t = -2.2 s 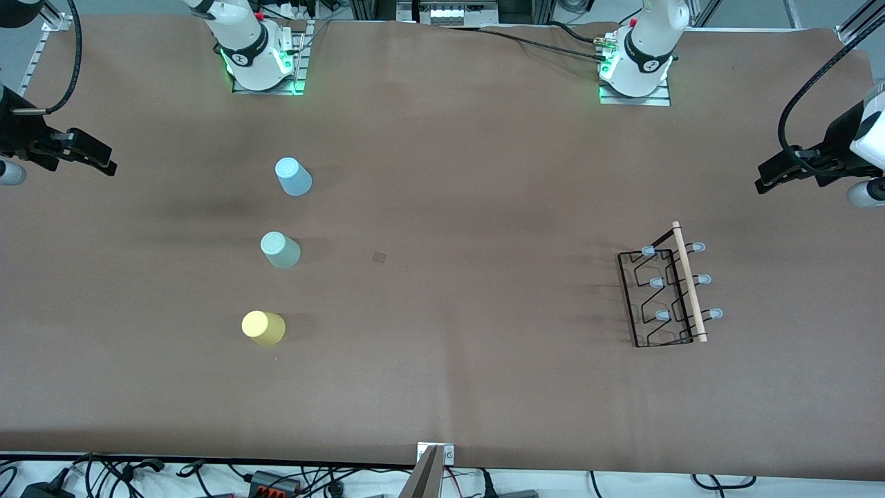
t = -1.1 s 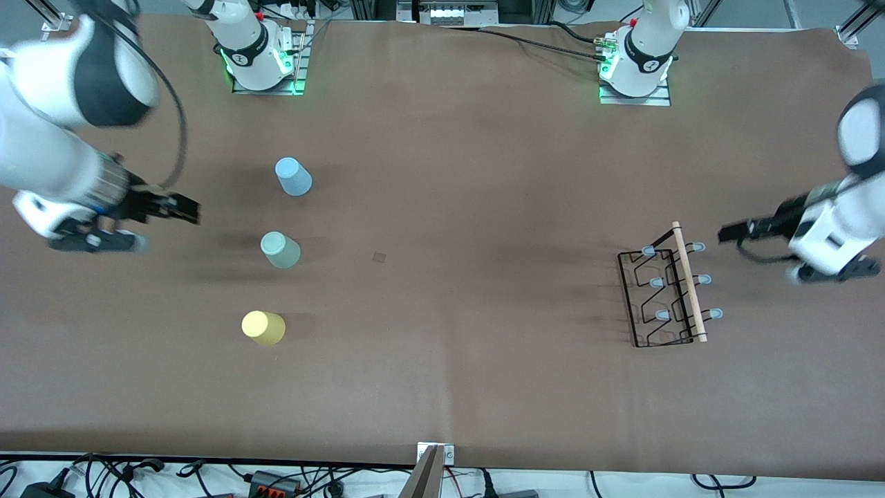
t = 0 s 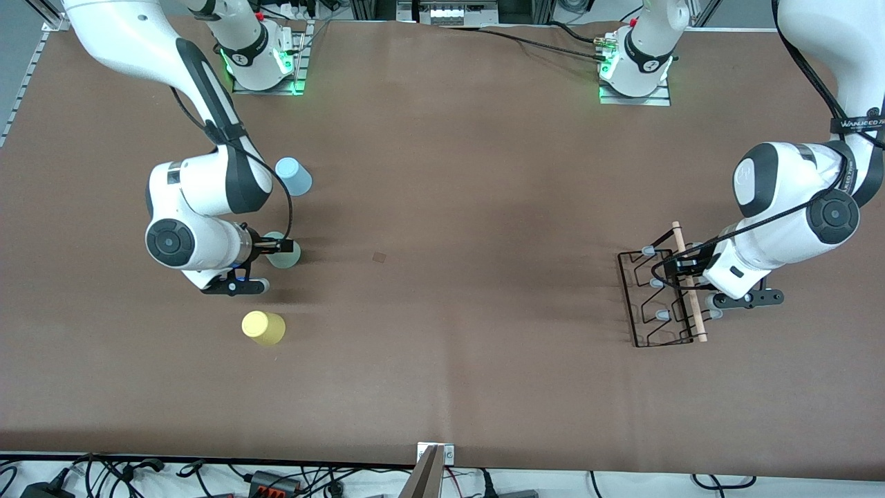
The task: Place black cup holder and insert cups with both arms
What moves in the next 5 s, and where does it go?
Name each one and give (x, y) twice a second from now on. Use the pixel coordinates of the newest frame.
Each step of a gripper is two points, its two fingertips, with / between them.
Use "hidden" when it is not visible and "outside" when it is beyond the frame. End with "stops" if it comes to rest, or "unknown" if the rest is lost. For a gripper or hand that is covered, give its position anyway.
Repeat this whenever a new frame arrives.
black wire cup holder with wooden handle: (668, 289) (662, 289) (583, 273) (496, 256) (436, 257) stops
pale green cup: (281, 250) (281, 250) (281, 250) (280, 250) (271, 251) (254, 245) (284, 240) (374, 224) (409, 219) (415, 221) (413, 225)
robot's left gripper: (667, 274)/(696, 272) (675, 273)/(681, 273) (594, 250)/(601, 251) (487, 219)/(494, 219) (435, 231)/(442, 231) (432, 241)/(454, 241) (594, 263)/(641, 248) (776, 203)/(834, 188) (761, 204)/(820, 197) (777, 209)/(837, 201) (770, 201)/(825, 191)
robot's right gripper: (247, 247)/(285, 247) (253, 245)/(290, 246) (255, 242)/(291, 243) (258, 240)/(290, 242) (251, 241)/(277, 242) (232, 232)/(260, 234) (259, 228)/(287, 231) (359, 204)/(387, 209) (393, 201)/(420, 206) (401, 200)/(428, 205) (374, 220)/(412, 235)

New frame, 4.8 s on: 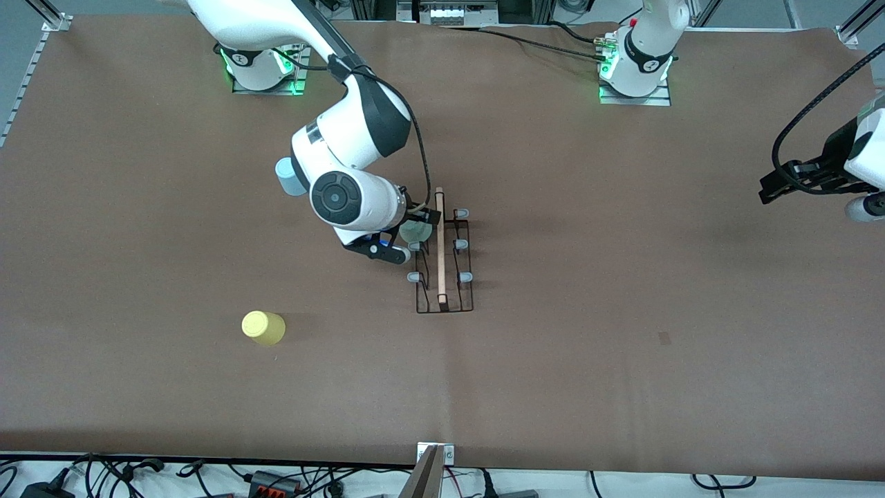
yellow cup: (264, 328) (264, 328) (264, 328) (264, 328) (264, 328) (264, 327) (293, 316) (358, 286) (393, 275) (405, 278) (414, 279)
robot's right gripper: (391, 204)/(429, 215) (312, 257)/(348, 277) (233, 313)/(272, 323) (228, 328)/(267, 332) (234, 326)/(272, 331) (242, 328)/(269, 331) (275, 317)/(304, 316) (340, 282)/(370, 281) (376, 268)/(406, 268) (387, 276)/(417, 277) (395, 276)/(424, 277)

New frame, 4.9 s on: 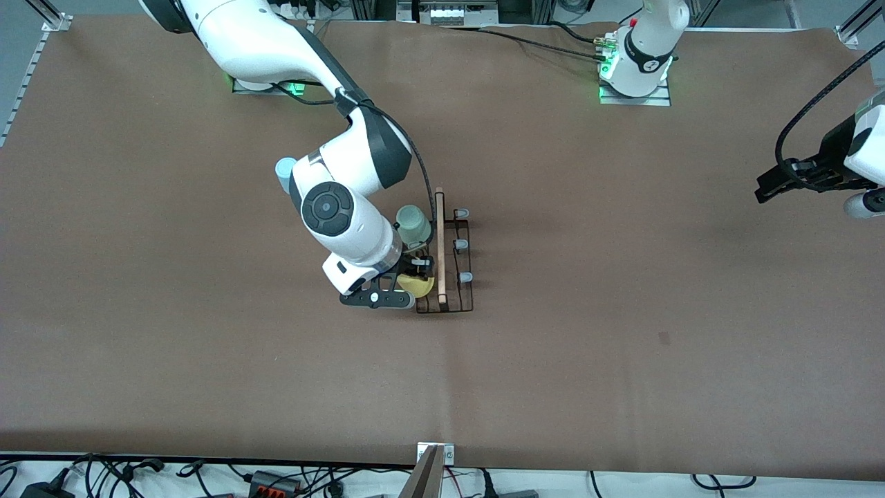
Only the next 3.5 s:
robot's right gripper: (395, 276)/(424, 276) (379, 274)/(419, 277) (297, 273)/(344, 276) (190, 277)/(239, 285) (69, 248)/(119, 254) (53, 230)/(107, 234) (66, 203)/(118, 205) (69, 195)/(120, 197)

